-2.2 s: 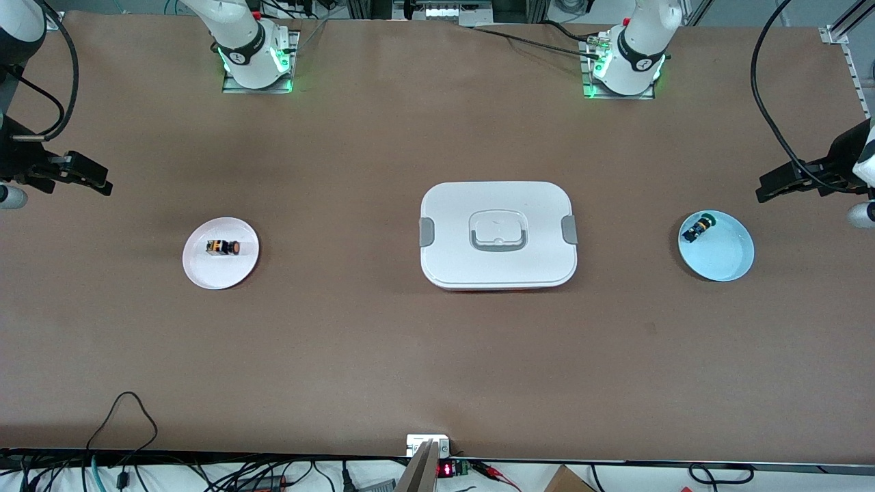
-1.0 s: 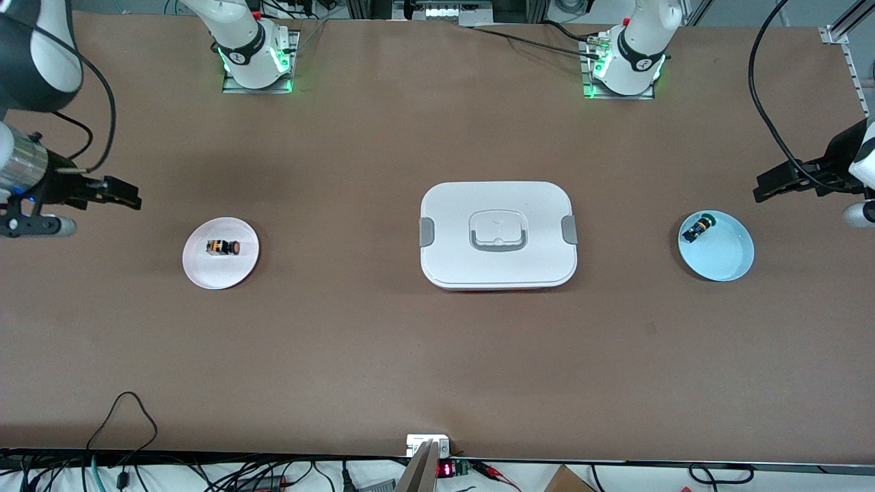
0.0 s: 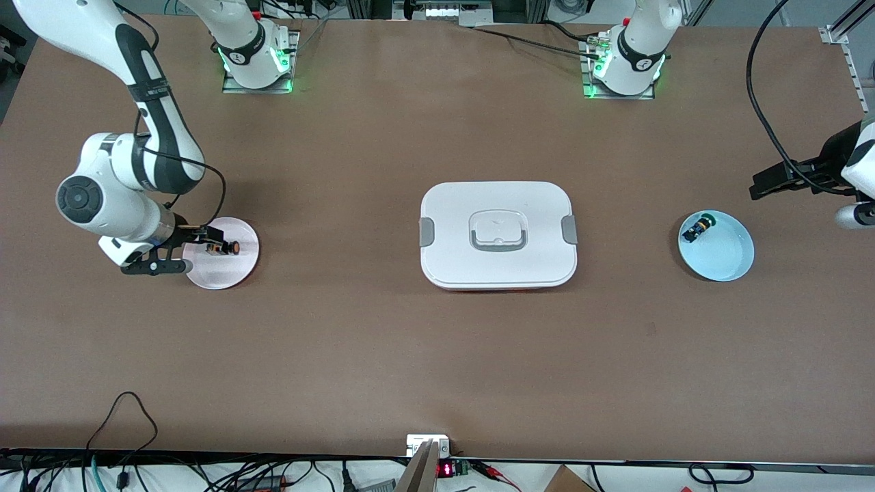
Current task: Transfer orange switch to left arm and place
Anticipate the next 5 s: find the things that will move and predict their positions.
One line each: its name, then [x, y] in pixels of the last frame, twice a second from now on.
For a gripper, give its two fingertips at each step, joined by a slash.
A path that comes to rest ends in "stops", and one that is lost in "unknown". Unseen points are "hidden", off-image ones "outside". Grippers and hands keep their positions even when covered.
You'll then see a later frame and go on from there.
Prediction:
orange and black switch: [223, 247] [223, 247] [223, 247] [226, 247] [228, 246] [228, 246] [251, 243] [276, 215] [329, 192] [384, 170] [414, 179]
robot's left gripper: [753, 194]/[809, 189] [752, 191]/[808, 186] [752, 191]/[808, 186] [761, 180]/[819, 174] [798, 168]/[859, 162] [813, 160]/[838, 163] [771, 172]/[773, 187] [743, 190]/[723, 206] [699, 204]/[670, 218] [631, 221]/[609, 226] [556, 217]/[541, 219]
robot's right gripper: [180, 243]/[217, 242] [189, 247]/[225, 247] [194, 249]/[229, 249] [203, 249]/[238, 249] [205, 249]/[240, 248] [212, 249]/[238, 249] [230, 252]/[257, 249] [250, 230]/[282, 220] [305, 199]/[331, 170] [384, 187]/[391, 145] [431, 198]/[430, 155]

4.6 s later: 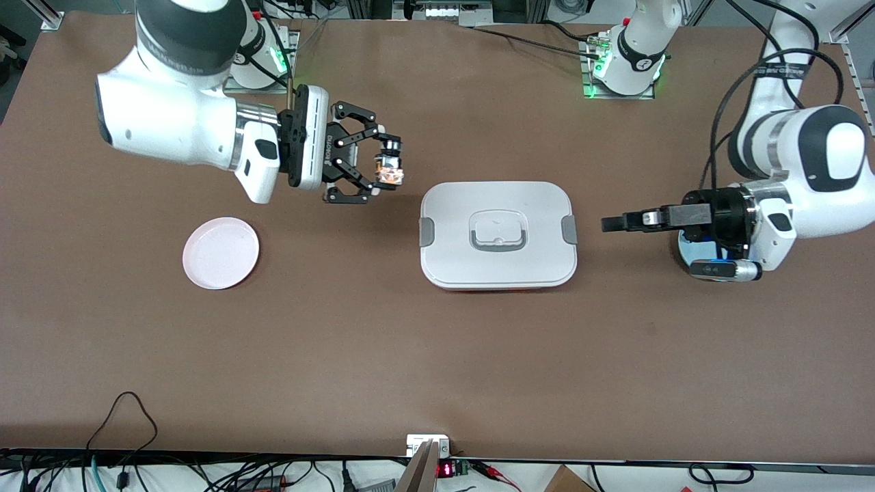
orange and black switch: [390, 168] [417, 180] [444, 192] [457, 193] [463, 193] [469, 195] [504, 209] [563, 220] [642, 228] [720, 236] [731, 240]
robot's left gripper: [624, 221]/[603, 226] [547, 216]/[533, 217] [482, 190]/[479, 193] [464, 187]/[460, 187] [446, 185]/[445, 186] [447, 185]/[446, 187] [477, 202]/[475, 205] [585, 222]/[590, 225] [676, 216]/[688, 217] [718, 233]/[732, 233] [726, 248]/[740, 249]
robot's right gripper: [391, 186]/[396, 144] [436, 200]/[436, 157] [457, 208]/[459, 165] [459, 209]/[461, 165] [470, 203]/[473, 160] [471, 204]/[473, 161] [467, 213]/[472, 154] [391, 255]/[402, 198] [319, 246]/[332, 197] [285, 217]/[301, 185] [235, 197]/[268, 180]

